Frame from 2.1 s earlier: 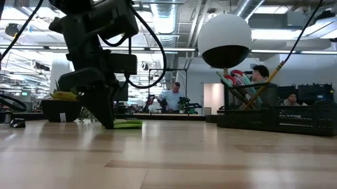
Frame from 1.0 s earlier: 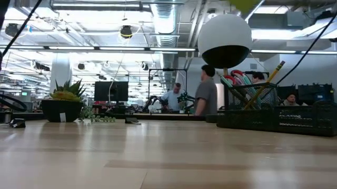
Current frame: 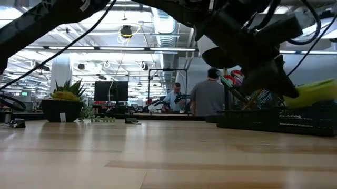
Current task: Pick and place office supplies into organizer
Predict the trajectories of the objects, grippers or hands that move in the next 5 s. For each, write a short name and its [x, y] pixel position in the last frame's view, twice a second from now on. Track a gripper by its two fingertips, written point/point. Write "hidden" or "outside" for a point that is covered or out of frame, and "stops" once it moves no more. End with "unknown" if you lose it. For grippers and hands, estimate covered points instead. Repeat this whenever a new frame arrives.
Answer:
green sticky note pad: [310, 94] [296, 107] [293, 115] stops
robot's left gripper: [298, 93]/[298, 93] [283, 104]/[283, 106] [284, 101]/[286, 106] [278, 65]/[281, 69] [164, 32]/[167, 33] [122, 54]/[116, 51] [105, 93]/[95, 93] [136, 98]/[127, 100] [139, 108]/[127, 109] [135, 121]/[123, 122] [133, 123]/[124, 124]

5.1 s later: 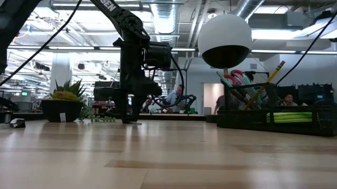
black binder clip: [131, 121] [173, 92] [228, 62] [235, 90] [237, 103] [232, 112] [233, 119] stops
robot's left gripper: [132, 123]/[125, 124] [178, 94]/[175, 94] [221, 66]/[226, 64] [230, 84]/[238, 82] [231, 96]/[240, 95] [226, 104]/[235, 104] [229, 99]/[240, 96] [171, 45]/[176, 42] [113, 2]/outside [33, 54]/[37, 50] [10, 96]/[15, 94]

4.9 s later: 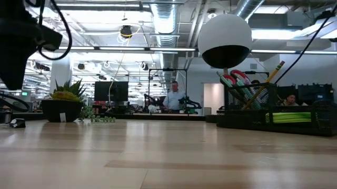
black binder clip: [16, 123] [16, 123] [16, 123] [18, 124] [17, 124] [17, 124] [17, 124] [33, 118] [177, 60] [267, 72] [269, 89]
robot's left gripper: [11, 90]/[16, 89] [12, 106]/[19, 105] [22, 106]/[32, 103] [12, 120]/[21, 121] [23, 107]/[33, 105] [18, 119]/[27, 121] [13, 125]/[21, 128] [29, 124]/[36, 124] [175, 64]/[182, 56] [263, 67]/[273, 59] [266, 84]/[277, 79]

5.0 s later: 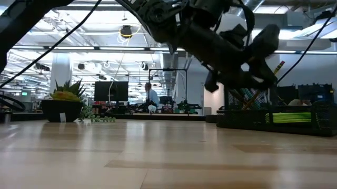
black binder clip: [269, 89] [243, 99] [241, 120] stops
robot's left gripper: [266, 84]/[277, 79] [241, 94]/[251, 93] [234, 103]/[249, 101] [189, 57]/[196, 49] outside outside outside outside outside outside outside

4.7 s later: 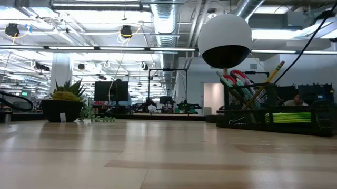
robot's left gripper: outside outside outside outside outside [42, 33]/[42, 33] outside outside outside outside outside

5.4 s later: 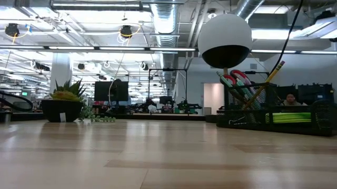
pink eraser: hidden [37, 131] [40, 133] [43, 135] [45, 136] [45, 136] [45, 136] [49, 134] [53, 132] [110, 109] [202, 72]
robot's left gripper: outside [31, 111]/[26, 111] [170, 91]/[170, 90] [79, 58]/[79, 58] [17, 62]/[15, 58] [29, 117]/outside [63, 127]/[25, 135] [57, 140]/[15, 146] [72, 145]/[37, 150] [85, 139]/[83, 139] [212, 59]/[212, 59]

